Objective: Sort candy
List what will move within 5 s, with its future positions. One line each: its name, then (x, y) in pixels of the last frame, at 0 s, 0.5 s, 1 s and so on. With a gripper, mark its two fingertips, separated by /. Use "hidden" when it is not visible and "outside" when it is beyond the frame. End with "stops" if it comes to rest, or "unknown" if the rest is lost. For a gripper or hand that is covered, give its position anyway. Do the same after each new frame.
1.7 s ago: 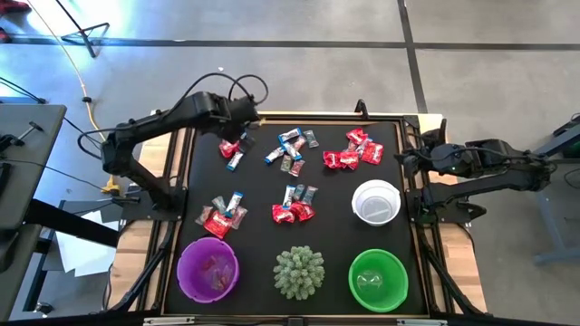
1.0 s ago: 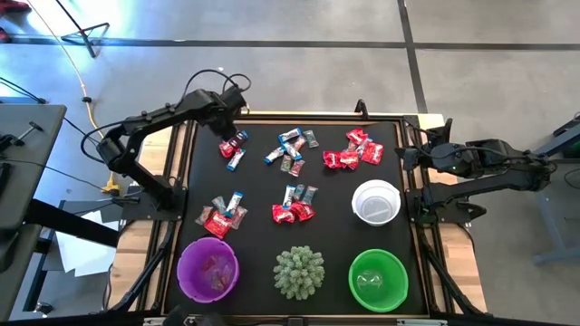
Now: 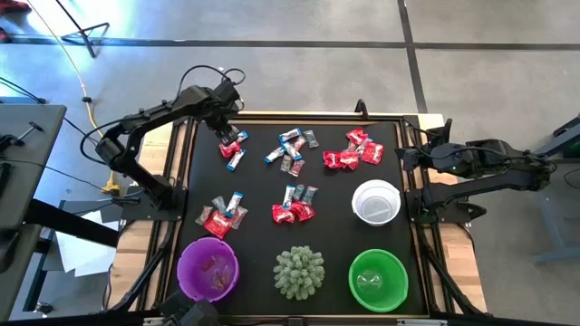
grey wrapped candy: (230, 134) (230, 134) (230, 134) (228, 136) (228, 136) (228, 136) (227, 136) (228, 135) (230, 134) (230, 143) (230, 178)
robot's left gripper: (220, 126)/(225, 132) (214, 123)/(221, 128) (219, 135)/(225, 140) (225, 130)/(230, 135) (225, 130)/(231, 134) (223, 133)/(229, 137) (224, 133)/(230, 138) (226, 136)/(228, 138) (225, 130)/(226, 130) (225, 138)/(225, 138) (227, 182)/(227, 182)
robot's right gripper: (395, 149)/(402, 148) (396, 150)/(403, 148) (399, 147)/(408, 145) (400, 147)/(408, 145) (400, 145)/(409, 144) (400, 145)/(409, 144) (400, 146)/(409, 144) (400, 146)/(409, 144) (400, 144)/(408, 142) (397, 144)/(405, 143) (392, 162)/(399, 160)

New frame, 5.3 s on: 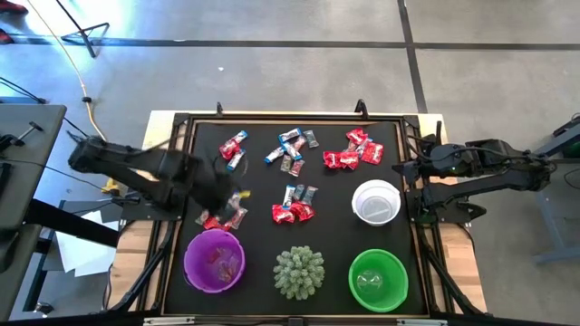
grey wrapped candy: (230, 212) (228, 249) (225, 263) (218, 268) stops
robot's left gripper: (224, 216)/(224, 216) (216, 249)/(216, 249) (218, 254)/(221, 258) (227, 228)/(230, 232) (227, 190)/(230, 195) (228, 187)/(232, 190) (225, 197)/(230, 200) (223, 192)/(232, 193) (218, 200)/(227, 200) (213, 204)/(222, 204) (216, 208)/(224, 207)
robot's right gripper: (391, 167)/(398, 164) (391, 168)/(398, 163) (393, 168)/(399, 164) (394, 166)/(401, 162) (395, 161)/(402, 157) (397, 162)/(405, 158) (402, 167)/(410, 161) stops

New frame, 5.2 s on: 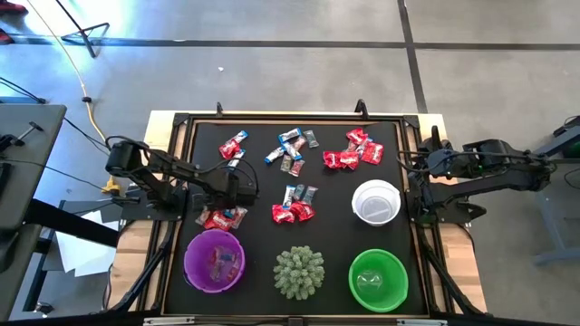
robot's left gripper: (218, 208)/(225, 207) (225, 201)/(226, 201) (237, 201)/(238, 201) (226, 256)/(226, 256) (208, 263)/(211, 265) (219, 242)/(223, 247) (239, 206)/(244, 209) (241, 209)/(246, 213) (238, 220)/(243, 223) stops

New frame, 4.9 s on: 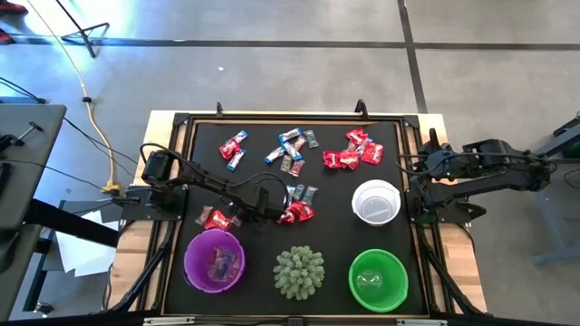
purple bowl: (214, 261) (214, 261) (214, 261) (214, 261) (214, 261) (214, 261) (214, 261) (213, 268) (212, 281) (212, 286) (212, 286)
grey wrapped candy: (218, 268) (218, 268) (218, 268) (218, 268) (218, 268) (218, 268) (218, 268) (218, 275) (216, 288) (216, 292) (216, 292)
grey wrapped candy: (222, 262) (222, 262) (222, 262) hidden hidden hidden (222, 262) (221, 269) (221, 281) (220, 285) (220, 285)
clear-wrapped reddish candy: (239, 217) (243, 216) hidden hidden hidden (217, 270) (217, 270) (216, 277) (215, 288) stops
robot's left gripper: (238, 217)/(241, 220) (245, 213)/(245, 214) (247, 203)/(247, 203) (232, 246)/(232, 247) (211, 259)/(214, 262) (225, 231)/(229, 235) (215, 219)/(216, 220) (213, 240)/(214, 241) (212, 228)/(213, 229) (202, 216)/(203, 217) (196, 213)/(202, 216)

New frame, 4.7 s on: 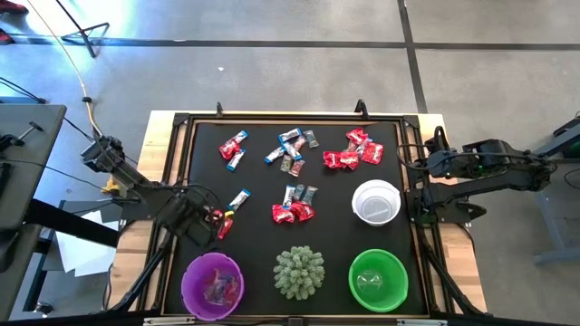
clear-wrapped reddish candy: hidden hidden hidden (205, 216) (207, 216) (211, 215) (233, 203) (240, 225) (232, 255) (227, 273) (223, 287)
robot's left gripper: (196, 213)/(198, 214) (193, 210)/(200, 213) (195, 212)/(203, 214) (201, 213)/(209, 215) (204, 216)/(212, 217) (209, 215)/(209, 215) (228, 210)/(229, 210) (241, 223)/(242, 223) (209, 275)/(209, 275) (207, 287)/(208, 289) (207, 286)/(210, 290)

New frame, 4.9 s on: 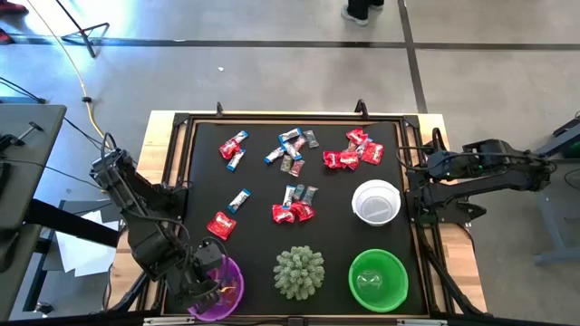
robot's left gripper: (207, 286)/(209, 290) (213, 280)/(214, 285) (223, 243)/(224, 248) (240, 206)/(242, 211) (241, 190)/(244, 194) (235, 173)/(238, 176) (232, 157)/(236, 160) (231, 151)/(238, 155) (233, 159)/(240, 163) (232, 164)/(238, 168) (235, 163)/(235, 163)
robot's right gripper: (406, 173)/(414, 170) (406, 173)/(414, 170) (406, 174)/(414, 171) (406, 171)/(414, 168) (406, 162)/(415, 160) (407, 156)/(417, 154) stops

